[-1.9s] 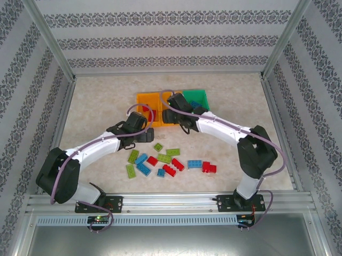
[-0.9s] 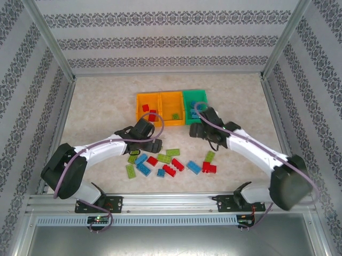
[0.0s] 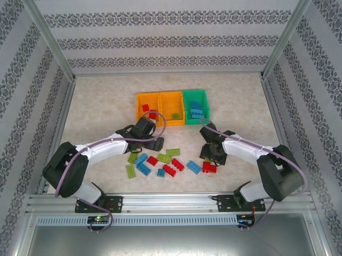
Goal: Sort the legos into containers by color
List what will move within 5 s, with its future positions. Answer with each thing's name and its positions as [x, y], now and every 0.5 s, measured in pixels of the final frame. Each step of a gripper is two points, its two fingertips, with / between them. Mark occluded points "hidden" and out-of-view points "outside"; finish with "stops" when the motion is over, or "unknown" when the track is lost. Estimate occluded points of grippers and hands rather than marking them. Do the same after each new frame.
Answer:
long lime green brick: [210, 156] hidden hidden [168, 111] [169, 112] [169, 112] [169, 112] hidden hidden hidden hidden
robot's left gripper: [142, 137]/[159, 143] [140, 138]/[157, 143] [139, 137]/[156, 142] [143, 140]/[159, 145] [146, 144]/[160, 150] [150, 146]/[162, 152] [154, 146]/[159, 148] [160, 131]/[165, 133] [172, 115]/[177, 117] [167, 111]/[178, 115] [163, 115]/[175, 119]
robot's right gripper: [205, 157]/[217, 161] [204, 152]/[210, 153] [178, 110]/[183, 111] [169, 105]/[177, 107] [167, 106]/[179, 108] [172, 109]/[186, 111] [185, 118]/[199, 120] [196, 132]/[212, 134] [201, 143]/[216, 145] [201, 159]/[215, 162] [201, 165]/[214, 167]

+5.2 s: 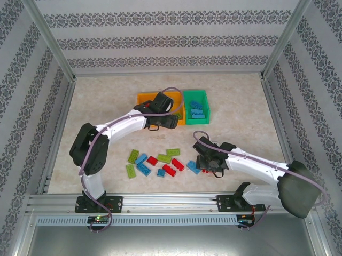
red rectangular brick: [206, 167] [206, 165] [205, 158] [195, 144] [165, 133] [164, 145] [164, 145] [163, 146] [162, 146] hidden hidden
robot's left gripper: [161, 118]/[174, 122] [158, 121]/[171, 125] [155, 123]/[169, 127] [149, 122]/[164, 126] [125, 126]/[142, 125] [117, 131]/[134, 129] [116, 133]/[133, 131] [116, 134]/[133, 132] [116, 135]/[133, 134] [116, 135]/[133, 133] [116, 139]/[133, 137]
robot's right gripper: [201, 165]/[213, 166] [204, 162]/[210, 162] [204, 155]/[209, 155] [195, 141]/[200, 141] [165, 128]/[170, 129] [151, 119]/[158, 119] [157, 141]/[172, 140] [156, 144]/[169, 143] [157, 144]/[166, 144] [159, 143]/[165, 142] [150, 115]/[155, 115]

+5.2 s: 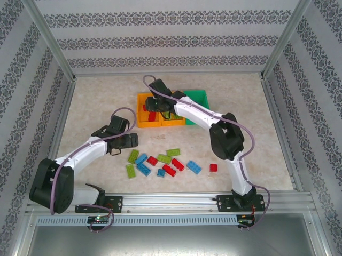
long lime green brick: [133, 156] [133, 156] [133, 156] [133, 156] [132, 156] [131, 153] [146, 125] [165, 109] [172, 108] stops
robot's left gripper: [117, 142]/[134, 141] [120, 148]/[136, 147] [125, 151]/[139, 151] [127, 154]/[140, 153] [128, 154]/[137, 153] [129, 152]/[134, 151] [144, 121]/[149, 121] [167, 106]/[172, 106] [166, 105]/[176, 105] [158, 112]/[175, 114] [153, 116]/[170, 119]
robot's right gripper: [149, 106]/[155, 106] [144, 103]/[155, 104] [147, 107]/[162, 108] [158, 113]/[174, 113] [172, 116]/[189, 117] [183, 121]/[201, 122] [198, 138]/[216, 140] [202, 147]/[221, 150] [199, 151]/[216, 152] [206, 160]/[220, 162] [208, 167]/[218, 168]

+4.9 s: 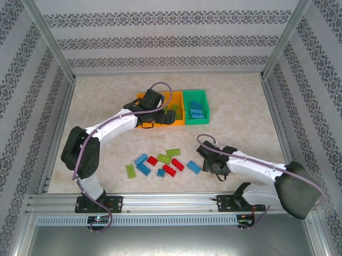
long blue brick: [141, 159] [141, 159] [141, 159] [141, 159] [141, 159] [141, 159] hidden hidden hidden hidden [185, 106]
robot's left gripper: [154, 116]/[171, 118] [146, 120]/[164, 123] [128, 128]/[147, 129] [121, 139]/[140, 139] [125, 147]/[143, 147] [129, 157]/[145, 158] [134, 157]/[147, 159] [137, 158]/[145, 159] [142, 154]/[146, 154] [156, 133]/[159, 133] [187, 107]/[190, 107]
robot's right gripper: [209, 167]/[221, 169] [203, 161]/[209, 162] [168, 121]/[173, 122] [149, 106]/[154, 107] [145, 106]/[156, 107] [149, 110]/[161, 111] [155, 113]/[168, 114] [165, 112]/[179, 115] [184, 118]/[198, 121] [202, 133]/[217, 138] [201, 151]/[215, 155]

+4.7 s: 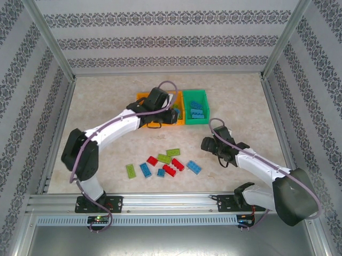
long blue brick: [174, 114] [194, 100] [191, 106] [191, 106] [191, 106] [191, 106] [191, 106] hidden hidden hidden [190, 105]
long blue brick: [194, 167] [194, 167] [194, 167] hidden hidden hidden hidden hidden hidden hidden [198, 107]
robot's left gripper: [172, 117]/[175, 118] [194, 102]/[197, 103] [187, 104]/[198, 105] [174, 106]/[191, 108] [160, 114]/[178, 117] [148, 118]/[166, 121] [140, 125]/[159, 128] [135, 132]/[154, 135] [138, 144]/[155, 148] [155, 150]/[167, 162] [173, 153]/[178, 171]
robot's right gripper: [206, 144]/[220, 149] [199, 157]/[213, 160] [195, 161]/[211, 162] [191, 168]/[206, 165] [189, 169]/[202, 165] [192, 164]/[198, 163] [199, 126]/[204, 127] [192, 104]/[200, 105] [191, 107]/[205, 109] [198, 117]/[213, 119] [204, 118]/[219, 120]

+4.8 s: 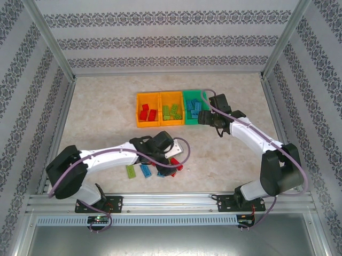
long red brick: [176, 164] [177, 163] [177, 163] [182, 163] [187, 163] [192, 163] [192, 163] [192, 163] hidden hidden hidden
robot's left gripper: [165, 152]/[173, 169] [174, 154]/[177, 171] [176, 157]/[179, 170] [182, 160]/[183, 168] [186, 158]/[187, 166] [186, 156]/[188, 167] [190, 154]/[190, 169] [195, 156]/[194, 170] [195, 164]/[194, 168] [189, 145]/[190, 150] [155, 99]/[159, 101]
robot's right gripper: [202, 118]/[218, 120] [206, 118]/[221, 121] [208, 119]/[224, 122] [212, 118]/[228, 122] [215, 120]/[231, 125] [217, 121]/[233, 126] [217, 122]/[233, 127] [217, 122]/[234, 127] [219, 122]/[236, 128] [219, 123]/[236, 129] [214, 126]/[230, 131]

